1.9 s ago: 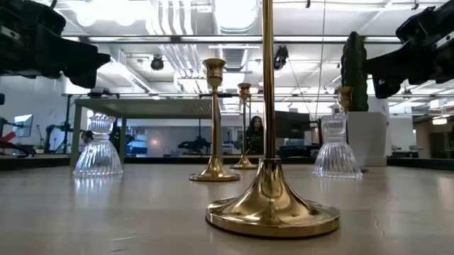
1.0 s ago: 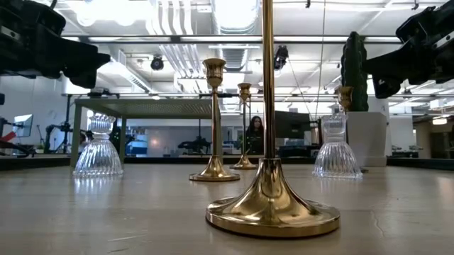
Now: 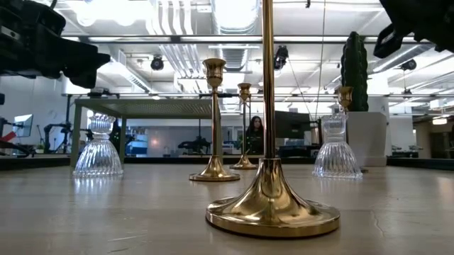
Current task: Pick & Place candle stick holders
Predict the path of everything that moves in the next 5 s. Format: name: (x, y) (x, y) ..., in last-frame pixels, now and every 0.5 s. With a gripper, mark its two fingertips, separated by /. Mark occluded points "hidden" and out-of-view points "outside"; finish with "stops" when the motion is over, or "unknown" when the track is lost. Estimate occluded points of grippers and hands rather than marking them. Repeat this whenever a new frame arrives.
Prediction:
robot's left gripper: (109, 65)/(98, 58) (109, 65)/(98, 58) (109, 65)/(98, 58) (109, 65)/(98, 58) (109, 65)/(98, 58) (109, 65)/(98, 58) (109, 65)/(98, 58) (109, 65)/(98, 59) (109, 65)/(98, 59) (111, 47)/(100, 40) (111, 36)/(100, 25)
robot's right gripper: outside outside outside outside (327, 30)/(327, 30) (289, 51)/(289, 51) (259, 75)/(259, 75) (256, 108)/(256, 108) (259, 99)/(259, 99) (256, 102)/(258, 106) (244, 111)/(247, 115)

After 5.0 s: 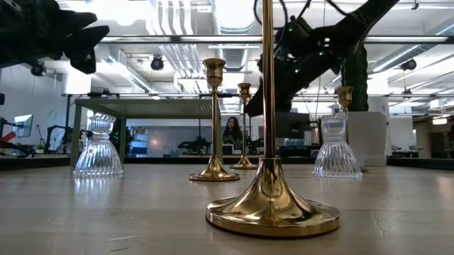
gold candlestick holder: (244, 127) (248, 126) (261, 67) (255, 50) (249, 34) (243, 20) (240, 17) (233, 16) (230, 15) (225, 20) (206, 40)
robot's left gripper: (111, 36)/(100, 25) (113, 37)/(103, 26) (123, 16)/(117, 5) (185, 11)/(185, 3) (222, 23)/(226, 16) (228, 9)/outside (228, 20)/(231, 10) (235, 20)/(237, 10) (235, 16)/(235, 15) (229, 18)/(230, 17) (206, 46)/(207, 45)
robot's right gripper: (244, 111)/(247, 115) (243, 122)/(244, 122) (256, 62)/(256, 62) (247, 10)/(247, 11) (239, 9)/(239, 9) (240, 9)/(240, 9) (238, 2)/(238, 2) outside outside/(229, 0) (253, 3)/(252, 8) (286, 26)/(287, 31)

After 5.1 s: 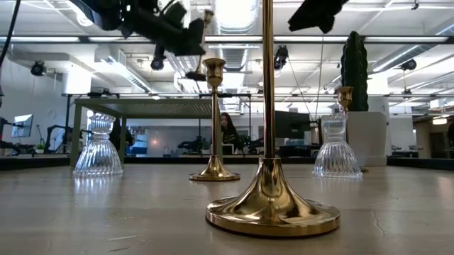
gold candlestick holder: (201, 45) (195, 62) (203, 78) (203, 82) stops
robot's left gripper: (201, 53)/(202, 53) (196, 69)/(196, 69) (204, 86)/(205, 86) (201, 89)/(202, 89) (200, 92)/(202, 92) (196, 96)/(200, 95) (188, 71)/(195, 66) outside outside outside outside
robot's right gripper: (290, 24)/(290, 28) (313, 22)/(313, 25) (315, 23)/(315, 26) (315, 24)/(315, 26) (315, 24)/(315, 27) (315, 24)/(315, 27) (315, 24)/(315, 27) (319, 28)/(318, 31) (319, 28)/(319, 30) (351, 63)/(351, 65) (357, 62)/(357, 62)

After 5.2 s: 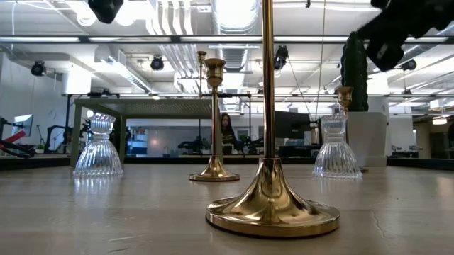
gold candlestick holder: (348, 130) (348, 130) (348, 130) (348, 130) (348, 130) (348, 130) (342, 124) (321, 90) (288, 36) (252, 24) (216, 12)
robot's left gripper: outside outside (149, 7)/outside (151, 8)/outside (153, 11)/outside (153, 12)/outside (153, 13)/outside (153, 17)/(152, 3) (147, 30)/(151, 24) (138, 10)/outside (166, 10)/outside
robot's right gripper: (357, 37)/(357, 37) (390, 43)/(390, 43) (385, 65)/(384, 65) (354, 111)/(354, 111) (354, 127)/(356, 128) (341, 125)/(350, 127) (337, 125)/(338, 125) (316, 80)/(316, 80) (280, 35)/(280, 35) (229, 17)/(229, 17) outside

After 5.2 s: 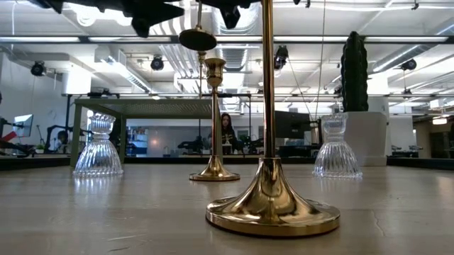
gold candlestick holder: (199, 6) (200, 5) (198, 6) (179, 9) (163, 24) (161, 41) (170, 61) (174, 68) (176, 79) (177, 86) (178, 87)
robot's left gripper: (184, 12)/outside (208, 12)/(208, 0) (203, 6)/(203, 4) (183, 7)/(183, 6) (166, 24)/(167, 24) (163, 44)/(163, 44) (172, 62)/(172, 61) (175, 71)/(176, 71) (177, 81)/(178, 81) (178, 87)/(179, 86) (179, 87)/(180, 87)
robot's right gripper: outside outside outside (243, 14)/(240, 23) (268, 32)/(268, 37) (301, 42)/(301, 45) (304, 48)/(304, 50) stops

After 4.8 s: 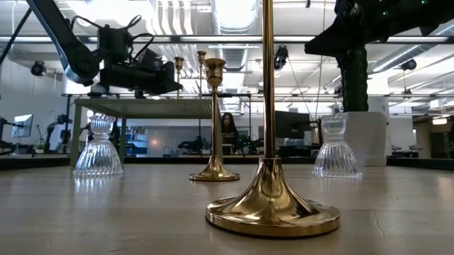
gold candlestick holder: (178, 87) (179, 87) (182, 85) (186, 82) (192, 81) stops
robot's left gripper: (179, 87)/(179, 87) (180, 87)/(181, 87) (184, 86)/(185, 86) (188, 85)/(189, 84) (194, 85)/(194, 85) (191, 91)/(193, 89) (183, 90)/(189, 84) (154, 66)/(158, 58) (139, 40)/(139, 27) stops
robot's right gripper: (305, 48)/(304, 51) (304, 48)/(304, 51) (304, 48)/(304, 51) (304, 48)/(304, 50) (304, 48)/(304, 51) (304, 48)/(304, 51) (304, 48)/(304, 51) (305, 46)/(304, 49) (346, 27)/(341, 32) (335, 43)/(325, 53) (299, 17)/(268, 55)

